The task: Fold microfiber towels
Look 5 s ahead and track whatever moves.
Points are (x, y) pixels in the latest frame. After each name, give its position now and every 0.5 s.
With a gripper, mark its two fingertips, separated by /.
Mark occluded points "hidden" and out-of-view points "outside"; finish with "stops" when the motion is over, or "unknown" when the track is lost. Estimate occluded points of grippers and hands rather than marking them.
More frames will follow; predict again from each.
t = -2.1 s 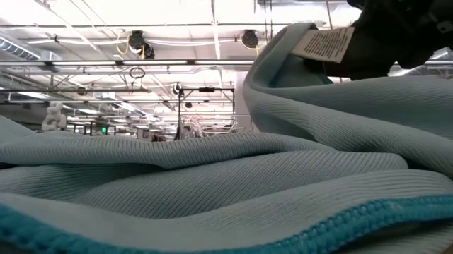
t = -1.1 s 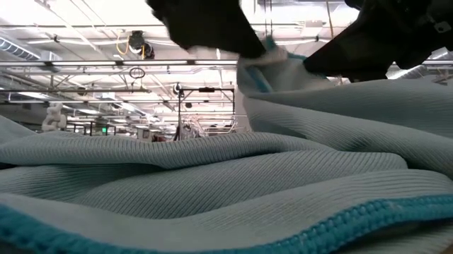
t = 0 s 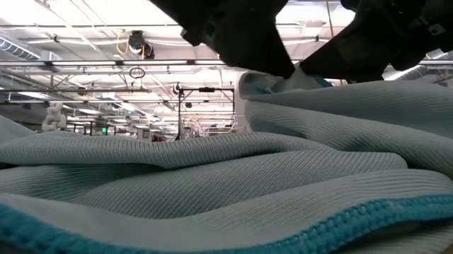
light blue microfiber towel with tag: (361, 121) (360, 123) (360, 124) (360, 125) (360, 125) (359, 124) (356, 119) (359, 99) (359, 86) (353, 85) (347, 85)
robot's left gripper: (267, 56)/(291, 70) (264, 60)/(278, 66) (264, 80)/(273, 84) (235, 79)/(244, 83) (241, 87)/(260, 89) (264, 98)/(276, 99) (267, 78)/(267, 78) outside outside outside outside
robot's right gripper: (299, 80)/(299, 80) (302, 73)/(302, 73) (305, 72)/(305, 73) (305, 72)/(305, 72) (305, 72)/(305, 73) (305, 72)/(305, 73) (305, 72)/(305, 73) (340, 64)/(323, 84) outside/(400, 139) outside/(430, 107) outside

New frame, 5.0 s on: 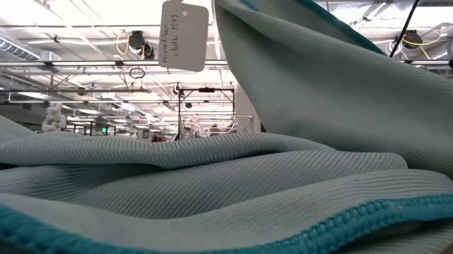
light blue microfiber towel with tag: (347, 85) (347, 85) (347, 85) (346, 85) (343, 87) (347, 82) (316, 55) (272, 52) (288, 87) (283, 95) (291, 102)
robot's left gripper: outside outside outside outside outside outside outside outside outside (193, 48)/(193, 48) (189, 39)/(189, 39)
robot's right gripper: outside outside outside outside outside outside outside outside outside outside (373, 28)/(372, 28)

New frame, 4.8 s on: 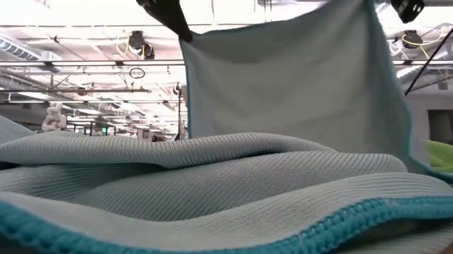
light blue microfiber towel with tag: (296, 95) (285, 113) (273, 128) (260, 132) (247, 137) (244, 138) (244, 138) (247, 138) (250, 138) (256, 135) (265, 131)
robot's left gripper: (190, 41)/(191, 41) (194, 53)/(194, 53) (201, 76)/(202, 76) (206, 76)/(206, 76) (206, 78)/(206, 78) (207, 77)/(207, 77) (208, 76)/(209, 76) (210, 77)/(210, 77) (207, 81)/(207, 81) (212, 56)/(212, 55) (210, 58)/(211, 58)
robot's right gripper: outside/(373, 0) (365, 52)/(365, 53) (357, 88)/(357, 89) (357, 92)/(360, 99) (432, 103)/(421, 116) outside outside/(445, 175) outside/(452, 180) outside outside outside

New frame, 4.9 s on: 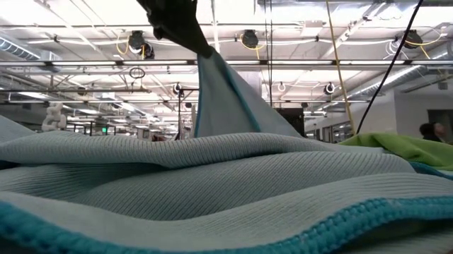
light blue microfiber towel with tag: (265, 131) (265, 131) (265, 131) (265, 131) (265, 131) (267, 135) (272, 138) stops
robot's left gripper: (210, 57)/(210, 57) (211, 59)/(211, 59) (211, 59)/(211, 59) (211, 59)/(211, 58) (211, 59)/(211, 58) (200, 65)/(201, 64) stops

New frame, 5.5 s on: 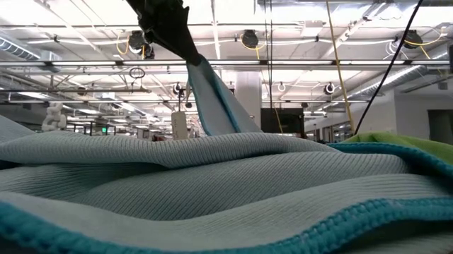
light blue microfiber towel with tag: (270, 138) (276, 139) (275, 138) (266, 135) (260, 134) (258, 134) stops
robot's left gripper: (199, 65)/(199, 65) (201, 64)/(201, 63) (200, 64)/(200, 64) (186, 52)/(186, 51) (191, 55)/(191, 55) stops
robot's right gripper: outside outside outside outside (414, 154)/(396, 151) (378, 181)/(365, 172) (376, 175)/(361, 167) (339, 156)/(335, 153) (298, 124)/(298, 124) (318, 119)/(314, 122) (289, 144)/(287, 140)

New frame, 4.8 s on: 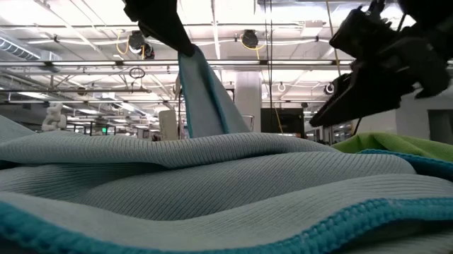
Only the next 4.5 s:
light blue microfiber towel with tag: (255, 134) (255, 134) (255, 134) (255, 134) (240, 131) (213, 109) (183, 95) (154, 111) (128, 125) (129, 128)
robot's left gripper: (193, 57)/(193, 57) (193, 57)/(193, 57) (194, 56)/(194, 56) (194, 56)/(194, 56) (175, 63)/(175, 62) (133, 0)/outside outside (64, 38)/(63, 36) (67, 50)/(67, 49) (83, 54)/(83, 54)
robot's right gripper: (312, 131)/(308, 131) (283, 152)/(280, 143) (276, 160)/(272, 152) (276, 166)/(273, 161) (268, 118)/(268, 118) (250, 85)/(250, 85) (230, 67)/(230, 67) (195, 93)/(196, 94) (222, 72)/(224, 77) (333, 98)/(323, 109)

